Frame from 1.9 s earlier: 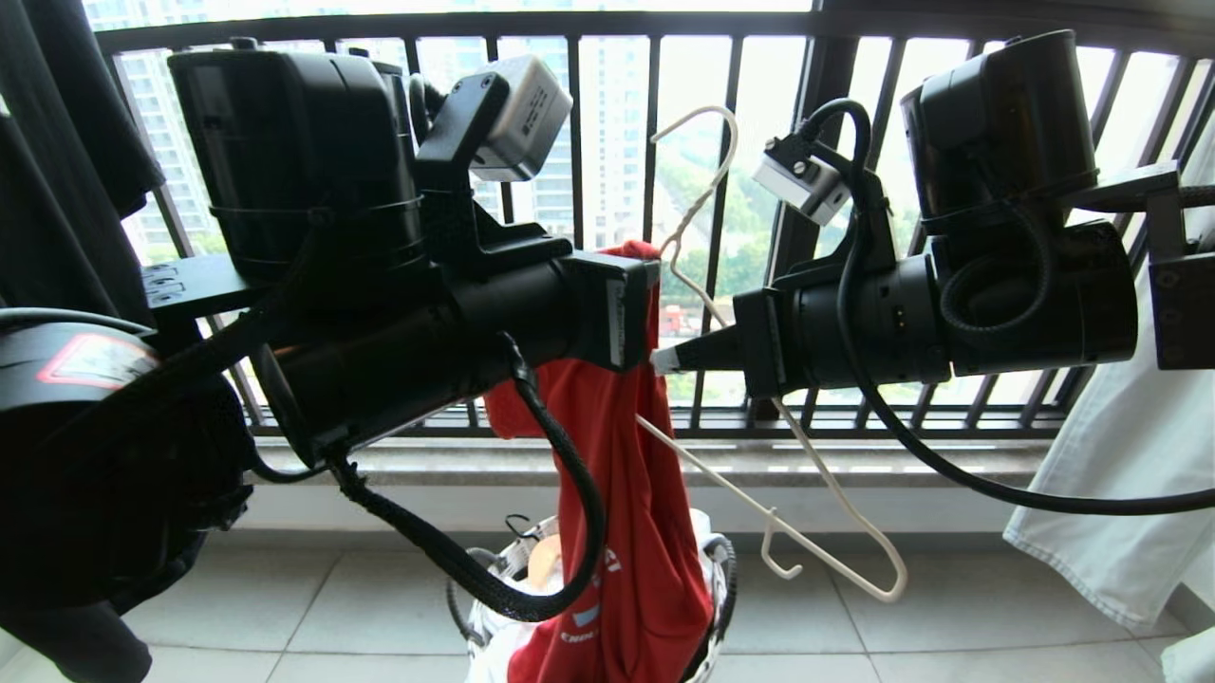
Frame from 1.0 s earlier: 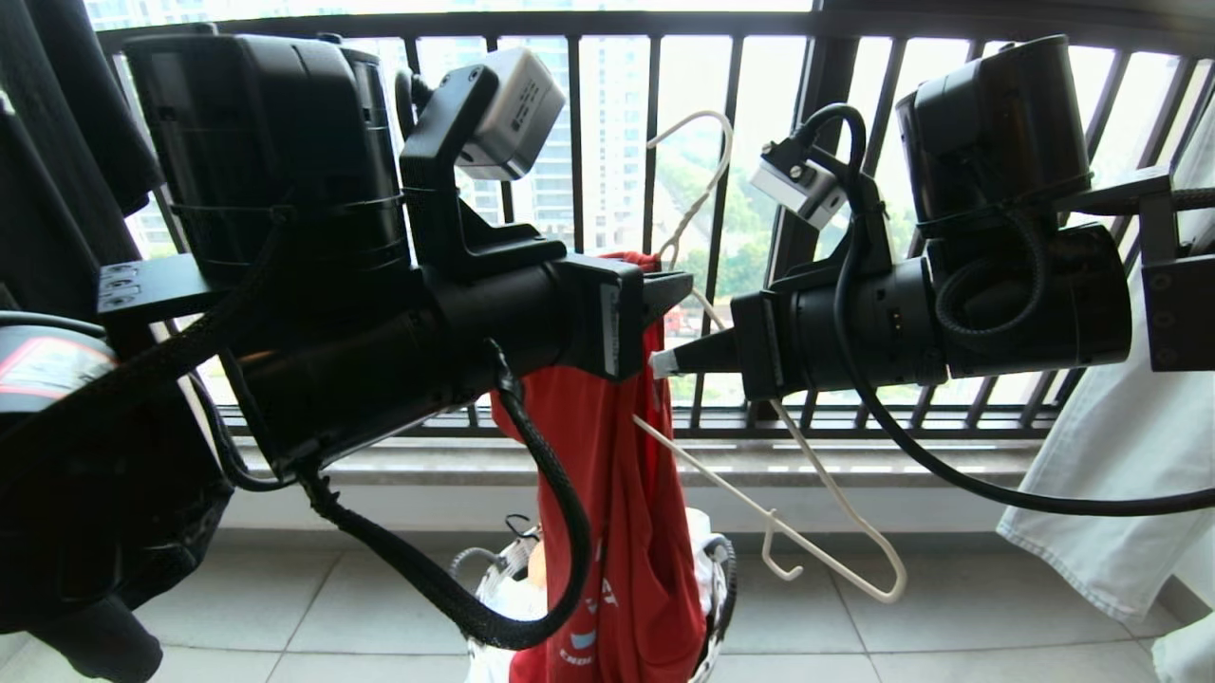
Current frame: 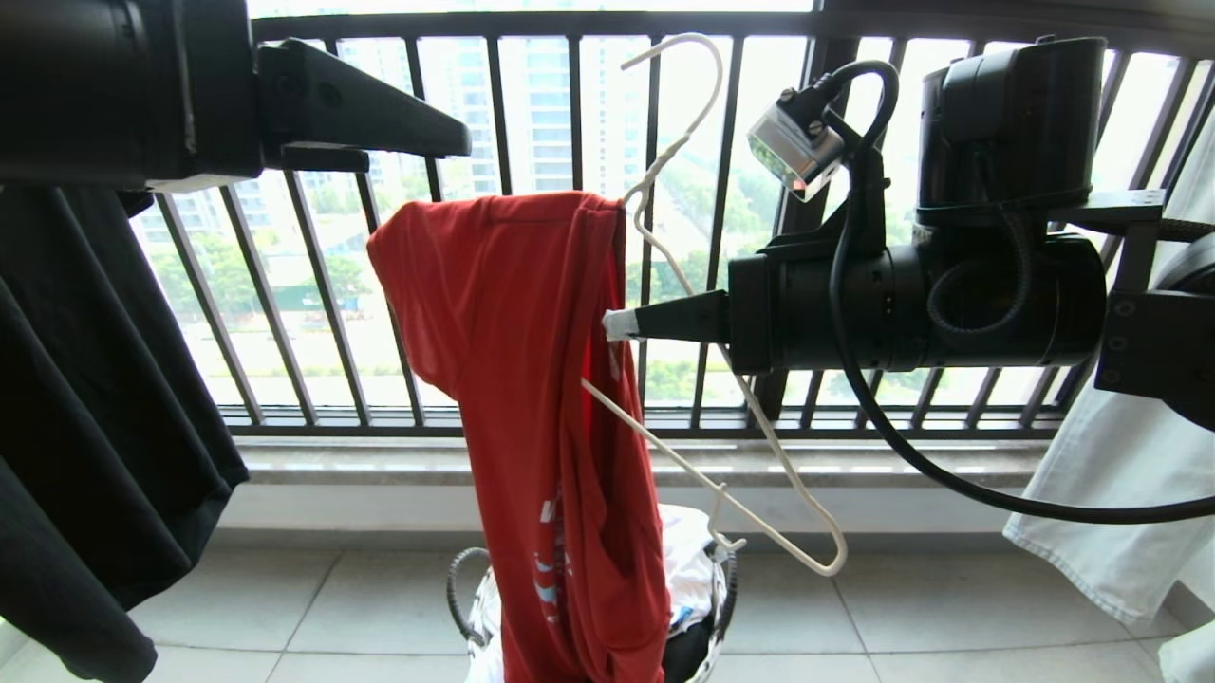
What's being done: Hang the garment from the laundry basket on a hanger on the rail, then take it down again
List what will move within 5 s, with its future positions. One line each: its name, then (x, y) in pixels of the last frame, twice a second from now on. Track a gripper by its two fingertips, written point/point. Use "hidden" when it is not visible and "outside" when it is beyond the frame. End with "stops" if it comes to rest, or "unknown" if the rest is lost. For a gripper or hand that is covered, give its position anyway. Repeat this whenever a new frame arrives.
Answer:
red T-shirt: (543, 436) (530, 438) (506, 467) (486, 506) (483, 534) (478, 534) (469, 520) (473, 510) (472, 508) (471, 508) (447, 516)
white wire hanger: (613, 319) (603, 320) (586, 347) (566, 389) (569, 420) (582, 421) (593, 403) (605, 389) (605, 387) (604, 387) (592, 406)
robot's left gripper: (370, 153)/(473, 129) (358, 200)/(386, 209) (381, 269)/(382, 271) (334, 349)/(335, 353) (326, 407)/(331, 472) (384, 337)/(397, 450) (460, 335)/(473, 454) (501, 343)/(523, 444) (499, 341)/(535, 427) (506, 359)/(523, 401) (511, 373)/(514, 382)
robot's right gripper: (614, 328)/(617, 328) (599, 336)/(602, 336) (592, 373)/(594, 371) (597, 439)/(598, 435) (619, 485)/(620, 480) (658, 488)/(657, 482) (676, 482)/(675, 475) (684, 468)/(683, 463) stops

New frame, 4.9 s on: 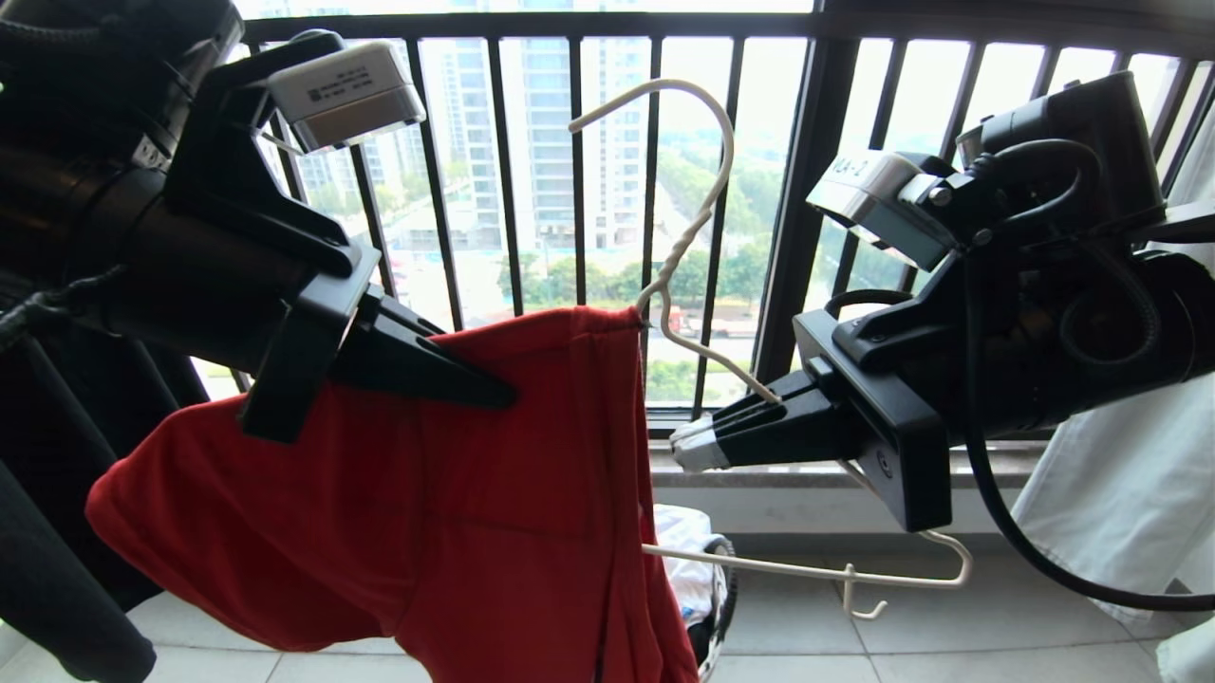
red T-shirt: (448, 516) (442, 513) (414, 510) (384, 506) (381, 490) (395, 466) (399, 457) (410, 451) (429, 444) (443, 445) (458, 447)
white wire hanger: (592, 406) (587, 406) (552, 385) (510, 363) (498, 331) (491, 289) (491, 272) (504, 261) (520, 247) (530, 252) (540, 258)
robot's left gripper: (511, 374)/(514, 382) (511, 370)/(514, 378) (498, 361)/(500, 368) (476, 349)/(479, 356) (447, 309)/(450, 315) (462, 288)/(467, 290) (460, 262)/(465, 263) (479, 269)/(482, 271) (486, 254)/(490, 255) (496, 253)/(500, 253) (511, 264)/(515, 265)
robot's right gripper: (679, 461)/(678, 455) (682, 477)/(675, 440) (684, 447)/(680, 370) (718, 374)/(724, 317) (859, 322)/(866, 316) (845, 387)/(846, 388) (731, 442)/(732, 443) (659, 433)/(702, 461) (624, 443)/(698, 474) (617, 475)/(714, 488) (609, 501)/(716, 501)

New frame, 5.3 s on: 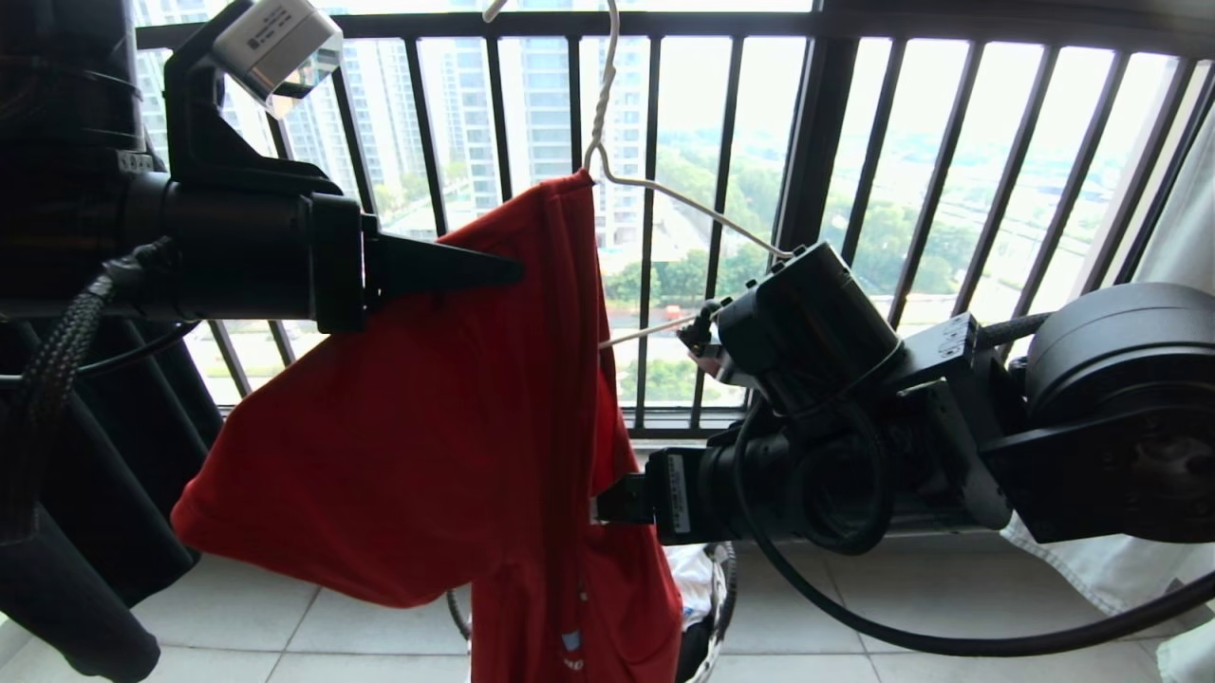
red T-shirt: (467, 448) (466, 448) (464, 448) (463, 447) (465, 434) (467, 422) (473, 421) (474, 417) (453, 399) (438, 403) (455, 408)
white wire hanger: (547, 262) (545, 261) (544, 259) (542, 257) (526, 241) (510, 225) (509, 220) (507, 210) (497, 183) (494, 190) (504, 201)
robot's left gripper: (513, 260)/(517, 260) (508, 259)/(512, 260) (506, 258)/(510, 259) (506, 258)/(510, 259) (494, 241)/(498, 242) (469, 222)/(473, 222) (466, 219)/(470, 219) (461, 212)/(465, 211) (435, 170)/(438, 167) stops
robot's right gripper: (596, 516)/(707, 511) (601, 481)/(708, 481) (631, 441)/(736, 445) (617, 455)/(721, 453) (640, 463)/(741, 451) (688, 418)/(789, 412) (709, 395)/(810, 392) (728, 390)/(762, 391) (741, 383)/(744, 383) (747, 357)/(750, 358) (761, 339)/(763, 340)

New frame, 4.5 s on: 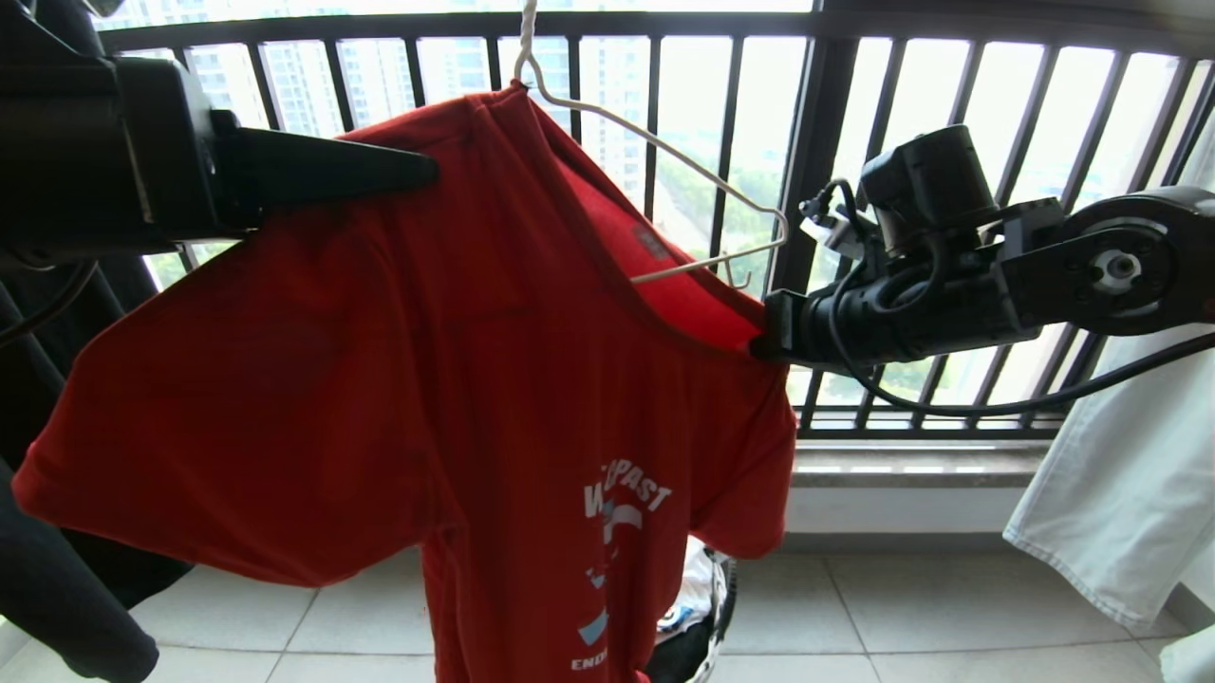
red T-shirt: (437, 402) (454, 408) (472, 413) (488, 419) (492, 430) (489, 445) (477, 447) (486, 449) (512, 458) (537, 466) (521, 451)
white wire hanger: (494, 190) (503, 201) (513, 211) (522, 222) (526, 240) (528, 261) (518, 262) (521, 263) (535, 272) (550, 280) (543, 260)
robot's left gripper: (424, 161)/(427, 158) (430, 166)/(433, 163) (442, 182)/(445, 180) (455, 200)/(459, 199) (451, 201)/(454, 201) (450, 240)/(453, 242) (437, 246)/(440, 250) (418, 216)/(421, 219) (440, 246)/(444, 251) (465, 297)/(468, 303) (451, 262)/(454, 268)
robot's right gripper: (747, 359)/(750, 360) (760, 340)/(763, 341) (774, 329)/(777, 330) (782, 328)/(785, 329) (789, 346)/(792, 346) (788, 360)/(791, 360) (783, 365)/(786, 366) (762, 365)/(764, 366) stops

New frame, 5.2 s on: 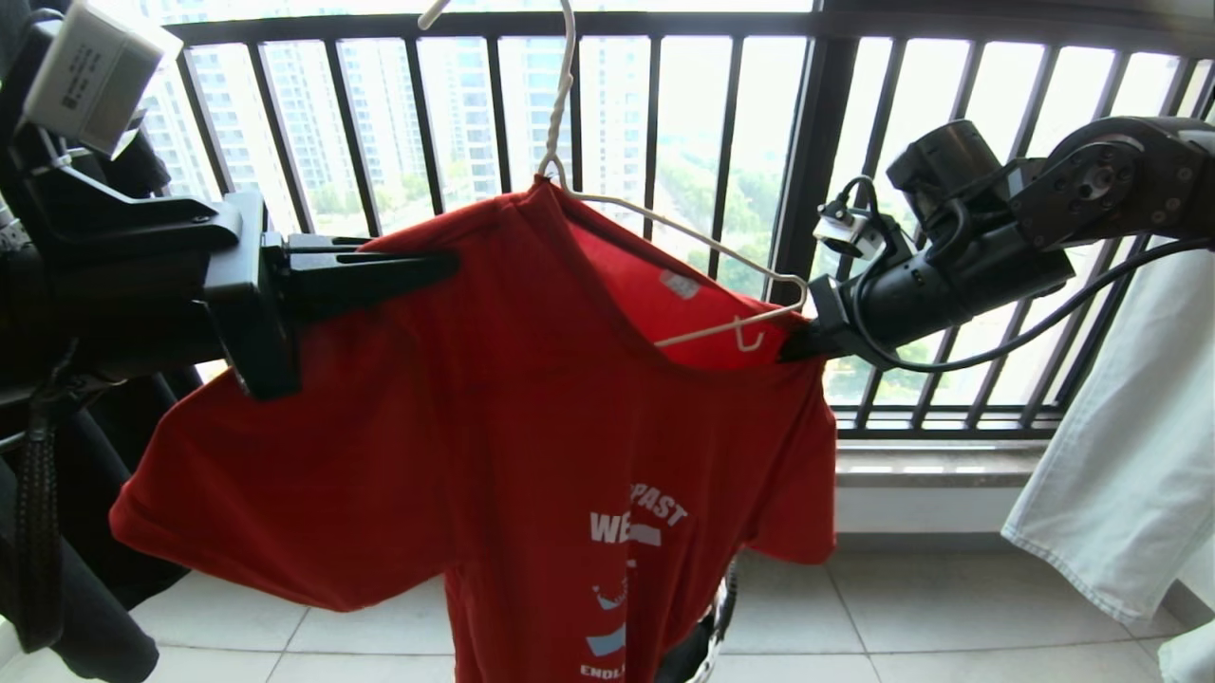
red T-shirt: (513, 444) (522, 453) (537, 468) (551, 472) (553, 464) (547, 470) (545, 468) (552, 471) (558, 474) (569, 483) (584, 484)
white wire hanger: (539, 250) (542, 266) (551, 295) (557, 305) (554, 298) (551, 307) (548, 307) (552, 316) (562, 323) (575, 336) (600, 357)
robot's left gripper: (443, 245)/(447, 251) (451, 256)/(455, 262) (472, 292)/(476, 298) (489, 303)/(493, 309) (493, 301)/(496, 306) (481, 295)/(485, 301) (476, 291)/(479, 297) (490, 300)/(493, 305) (501, 307)/(505, 312) (518, 318)/(521, 323) (550, 340)/(553, 346)
robot's right gripper: (767, 367)/(769, 368) (772, 367)/(774, 368) (780, 366)/(782, 367) (780, 355)/(782, 356) (774, 344)/(776, 345) (784, 348)/(786, 349) (786, 351)/(788, 352) (786, 341)/(789, 341) (765, 331)/(767, 331) (757, 323)/(760, 323) (742, 306)/(745, 306)

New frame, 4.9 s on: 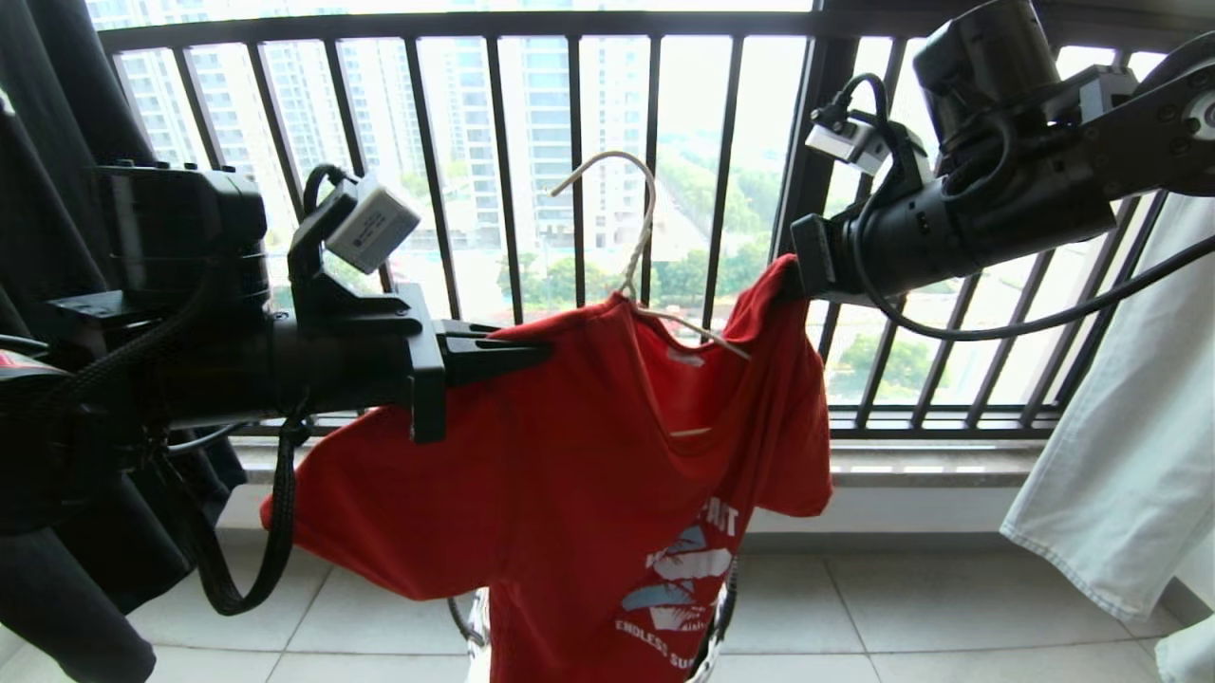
red T-shirt: (581, 486) (605, 471) (627, 453) (643, 440) (651, 439) (656, 437) (655, 427) (653, 404) (646, 384) (638, 365) (630, 345)
white wire hanger: (596, 360) (622, 332) (643, 310) (658, 297) (668, 286) (668, 281) (664, 264) (659, 233) (651, 202) (643, 171) (634, 140)
robot's left gripper: (545, 337)/(549, 343) (562, 320)/(565, 324) (587, 283)/(592, 286) (611, 296)/(616, 299) (626, 276)/(632, 279) (631, 269)/(637, 272) (627, 249)/(634, 251) (622, 233)/(629, 235) (615, 216)/(622, 218) (597, 191)/(603, 193) (582, 168)/(589, 169)
robot's right gripper: (746, 306)/(748, 306) (722, 300)/(725, 300) (693, 236)/(696, 236) (702, 187)/(706, 187) (711, 189)/(715, 189) (693, 180)/(697, 180) (698, 190)/(702, 190) (694, 216)/(698, 215) (683, 220)/(706, 218) (657, 235)/(736, 227) (689, 279)/(773, 272)

